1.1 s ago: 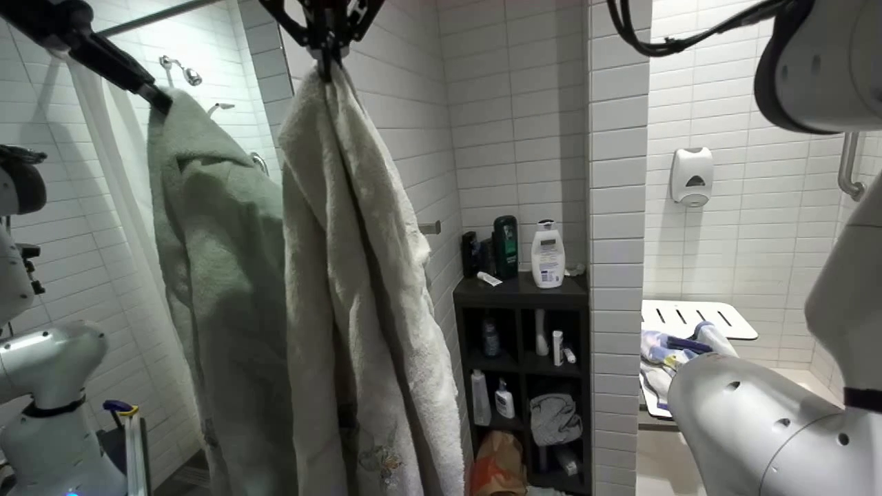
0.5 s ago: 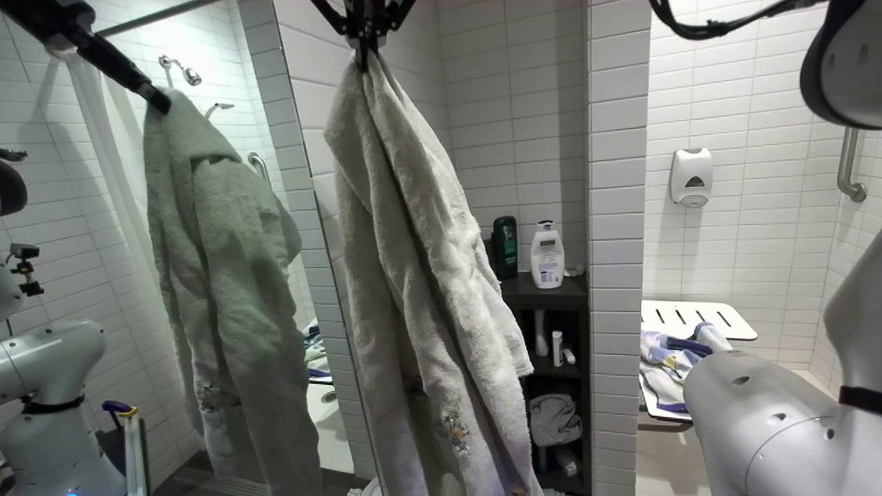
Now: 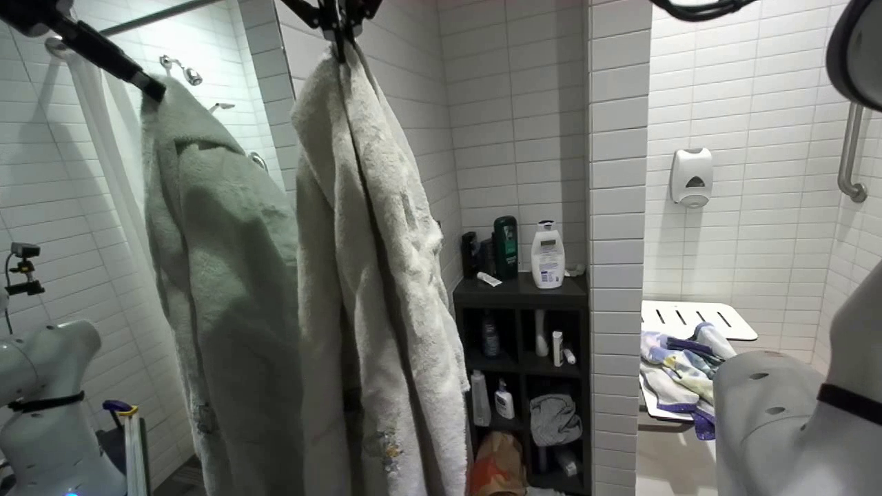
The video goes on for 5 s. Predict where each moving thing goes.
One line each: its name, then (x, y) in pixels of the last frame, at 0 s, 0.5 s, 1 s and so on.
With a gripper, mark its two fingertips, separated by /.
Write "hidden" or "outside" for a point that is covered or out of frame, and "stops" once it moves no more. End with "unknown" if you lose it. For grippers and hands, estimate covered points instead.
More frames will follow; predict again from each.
white embroidered towel: (378, 295) (399, 280) (422, 255) (425, 247) (429, 254) (430, 262) (429, 274) (427, 293) (422, 296) (424, 305) (427, 315)
gripper: (343, 63)/(349, 62) (357, 38)/(362, 37) (382, 34)/(386, 33) (378, 59)/(382, 59) (395, 55)/(399, 55) (403, 80)/(407, 81) (406, 84)/(409, 85) (389, 122)/(393, 122) (399, 127)/(402, 127) (414, 143)/(417, 143) (426, 153)/(429, 154)

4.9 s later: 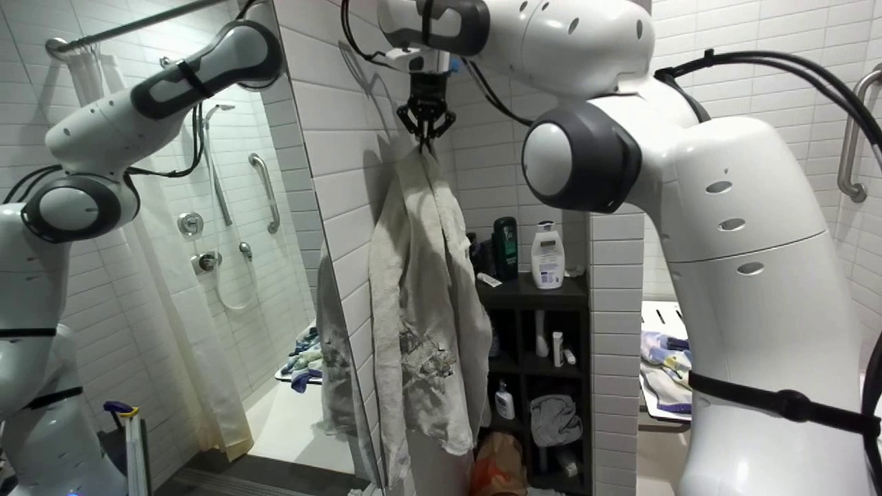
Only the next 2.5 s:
white embroidered towel: (427, 313) (429, 321) (435, 336) (438, 356) (434, 364) (441, 355)
gripper: (423, 151)/(426, 151) (439, 165)/(441, 166) (446, 176)/(460, 178) (438, 161)/(469, 167) (429, 141)/(465, 148) (453, 102)/(494, 102)

